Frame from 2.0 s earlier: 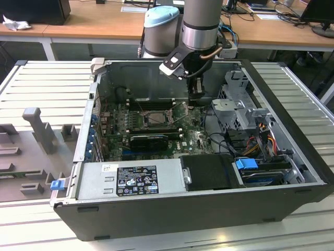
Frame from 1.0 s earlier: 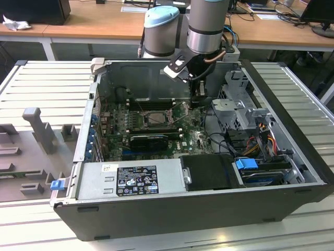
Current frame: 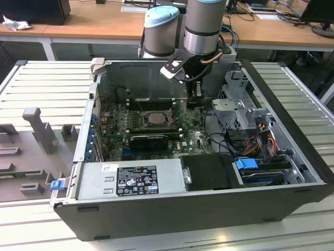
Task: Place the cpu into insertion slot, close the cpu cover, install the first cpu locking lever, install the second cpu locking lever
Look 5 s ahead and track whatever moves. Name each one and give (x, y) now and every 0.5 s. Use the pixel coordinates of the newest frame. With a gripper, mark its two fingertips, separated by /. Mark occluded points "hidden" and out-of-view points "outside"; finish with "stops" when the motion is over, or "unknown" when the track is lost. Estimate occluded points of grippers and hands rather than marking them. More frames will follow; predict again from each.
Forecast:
metal CPU cover: (178, 112) (176, 111) (174, 110) (171, 110) (168, 109) (163, 113) (159, 115) (159, 116) stops
gripper: (190, 108)/(190, 108) (188, 108)/(188, 108) (183, 108)/(183, 108) (178, 109)/(178, 109) (174, 109)/(174, 109) (172, 109)/(172, 109) (171, 111)/(171, 111) (165, 112)/(165, 112) (158, 112)/(158, 112) (154, 112)/(154, 112) (154, 111)/(154, 110)

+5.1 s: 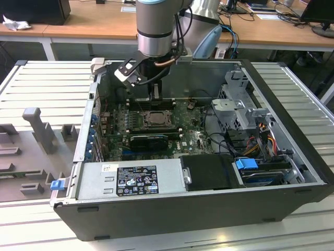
gripper: (154, 110)/(154, 110) (154, 108)/(154, 108) (155, 102)/(155, 102) stops

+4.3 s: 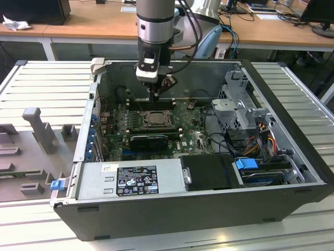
gripper: (154, 102)/(154, 102) (154, 102)/(154, 102) (154, 102)/(154, 102) (154, 102)/(154, 102) (154, 102)/(154, 102) (153, 102)/(153, 102) (153, 102)/(153, 102) (151, 103)/(151, 103) (147, 104)/(147, 104) (137, 105)/(136, 105) (130, 104)/(129, 104)

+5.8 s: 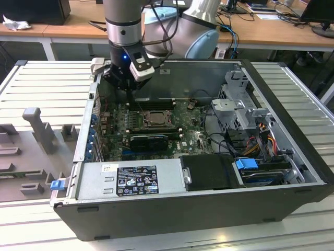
hooked metal locking lever: (139, 105) (141, 105) (149, 106) (154, 106) (154, 106) (154, 106) (154, 107) (155, 107) (155, 109) stops
gripper: (130, 100)/(130, 100) (134, 100)/(134, 100) (146, 100)/(146, 100) (147, 98)/(147, 98) (149, 101)/(148, 101) (153, 103)/(153, 103) (155, 104)/(155, 104) (156, 105)/(156, 105) (158, 106)/(158, 106) (160, 108)/(160, 108) (161, 108)/(161, 108)

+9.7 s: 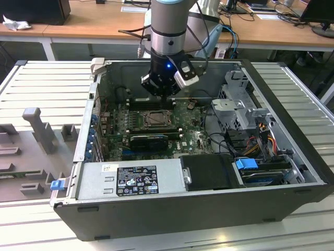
gripper: (163, 105)/(163, 105) (164, 113)/(164, 113) (163, 117)/(163, 117) (163, 119)/(163, 119) (158, 122)/(157, 122) (154, 125)/(154, 125) (151, 127)/(150, 127) (147, 127)/(147, 127) (145, 127)/(145, 127) stops

